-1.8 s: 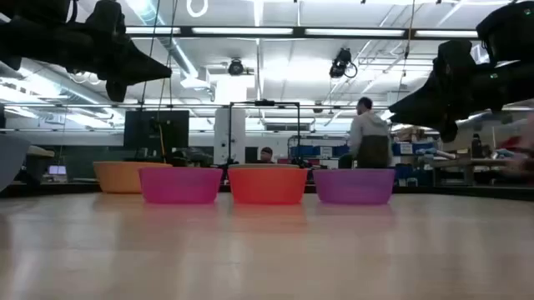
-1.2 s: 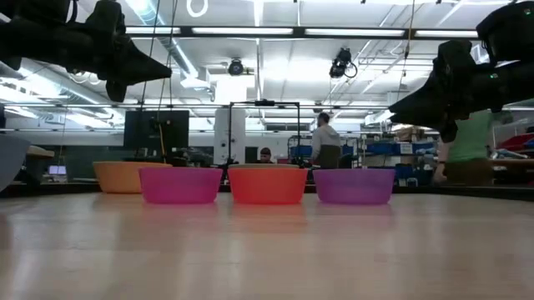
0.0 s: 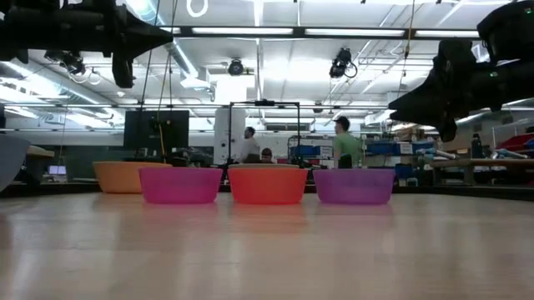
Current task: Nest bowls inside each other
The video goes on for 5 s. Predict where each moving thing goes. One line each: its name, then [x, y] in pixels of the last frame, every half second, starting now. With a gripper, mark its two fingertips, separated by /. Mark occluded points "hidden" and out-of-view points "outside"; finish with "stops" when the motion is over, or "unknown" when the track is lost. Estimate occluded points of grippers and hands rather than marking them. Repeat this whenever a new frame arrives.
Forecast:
light orange bowl: [132, 178] [132, 178] [132, 178] [132, 178] [132, 178] [130, 178] [146, 164] [189, 133] [242, 135] [258, 139] [259, 143]
robot's left gripper: [174, 37]/[174, 35] [155, 117]/[155, 116] [144, 123]/[146, 123] [144, 151]/[144, 158] [137, 167]/[139, 174] [135, 189]/[137, 195] [143, 193]/[143, 193] [202, 145]/[202, 145] [256, 147]/[256, 147] [271, 150]/[271, 150] [273, 150]/[273, 151]
robot's right gripper: [389, 108]/[390, 116] [393, 93]/[391, 103] [397, 81]/[393, 92] [398, 77]/[393, 89] [396, 80]/[392, 91] [395, 78]/[391, 89] [394, 78]/[390, 89] [393, 79]/[390, 90] [394, 78]/[390, 89] [394, 75]/[389, 86] [394, 70]/[389, 81]

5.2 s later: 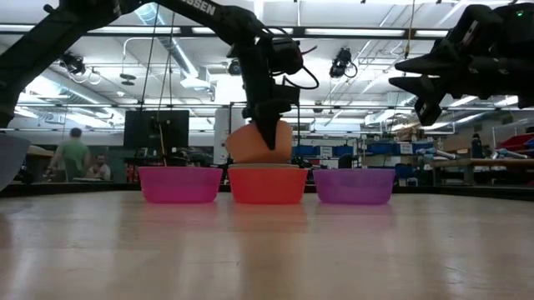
light orange bowl: [259, 145] [262, 174] stops
blue-gray bowl: [7, 163] [7, 163] [7, 163] [7, 163] [7, 163] [7, 163] [5, 164] [11, 167] [12, 169] [14, 168] [23, 150]
robot's left gripper: [271, 150]/[274, 151] [263, 146]/[269, 148] [235, 62]/[242, 60] [161, 51]/[172, 46] [48, 81]/[72, 78] outside outside outside outside outside outside

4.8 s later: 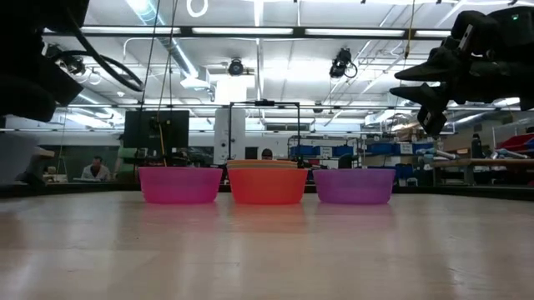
light orange bowl: [262, 174] [262, 174] [262, 174] [284, 174] [298, 174] [298, 174] [298, 174] [298, 174] [297, 174] [293, 174] [287, 173]
blue-gray bowl: [10, 160] [42, 135] [172, 125] [248, 130] [281, 143] [295, 152] [297, 164] [296, 170] [296, 170] [292, 170] [286, 169]
beige bowl: [262, 178] [262, 178] [262, 178] [284, 179] [298, 179] [298, 179] [298, 179] [298, 179] [297, 179] [293, 179] [287, 179]
robot's left gripper: outside [58, 129]/[58, 130] [223, 102]/[224, 102] [250, 145]/[250, 145] [293, 134]/[293, 134] [299, 146]/[300, 146] [300, 116]/[304, 117] [293, 141]/[298, 142] [293, 160]/[293, 160] [285, 177]/[285, 177] [281, 183]/[281, 183]
robot's right gripper: [395, 79]/[391, 91] [394, 80]/[390, 91] [394, 79]/[390, 90] [394, 79]/[390, 91] [394, 80]/[390, 91] [394, 80]/[390, 91] [395, 87]/[391, 100] [393, 85]/[390, 100] [392, 87]/[389, 101] [392, 83]/[389, 97] [394, 78]/[390, 92]

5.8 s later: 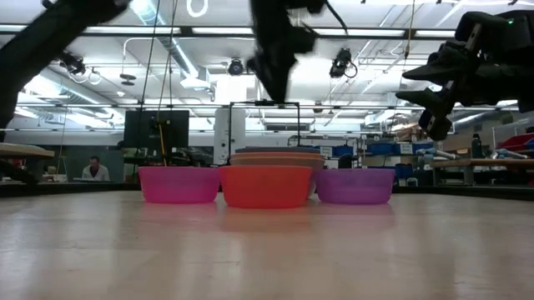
dusty pink bowl: hidden hidden hidden hidden hidden hidden hidden hidden [225, 32] [277, 93] [273, 124]
robot's left gripper: [278, 103]/[284, 103] outside outside outside outside outside outside outside [232, 36]/[233, 36] [259, 108]/[259, 108] [246, 129]/[246, 129]
robot's right gripper: [403, 79]/[398, 95] [401, 87]/[397, 102] [397, 92]/[394, 106] [396, 94]/[394, 108] [396, 96]/[394, 111] [395, 97]/[393, 111] [395, 95]/[393, 110] [397, 94]/[394, 108] [399, 90]/[395, 105] [402, 74]/[396, 89] [404, 57]/[395, 72]

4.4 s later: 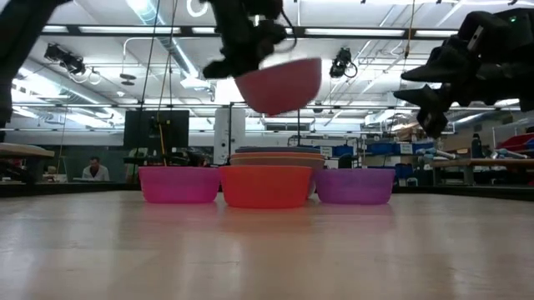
dusty pink bowl: [279, 86] [272, 122] [276, 134] [279, 146] [278, 152] stops
robot's left gripper: [255, 99]/[255, 99] [247, 127]/[247, 127] [247, 137]/[247, 137] [254, 142]/[259, 141] [234, 138]/[246, 135] [245, 48]/[259, 42] outside outside outside outside outside
robot's right gripper: [402, 78]/[396, 93] [404, 60]/[396, 75] [403, 55]/[395, 70] [404, 54]/[396, 69] [405, 58]/[396, 74] [452, 110]/[440, 138] outside/[516, 97] outside outside outside outside

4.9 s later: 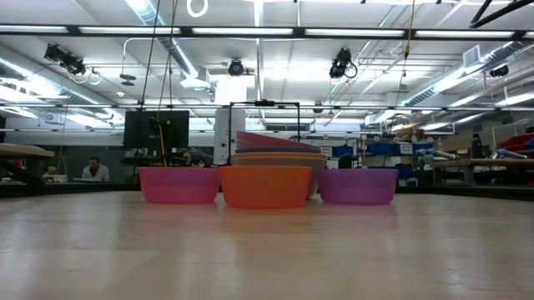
dark green bowl: hidden hidden [363, 42] [308, 82] [285, 122] [283, 132] [285, 135] [287, 138] [287, 140] [281, 138] [277, 132]
robot's right gripper: outside outside [379, 59]/[379, 59] [312, 84]/[312, 84] [294, 131]/[294, 131] [303, 108]/[303, 108] [300, 133]/[300, 133] [290, 118]/[292, 119] [286, 116]/[287, 116] [284, 113]/[284, 113] [281, 95]/[281, 95]

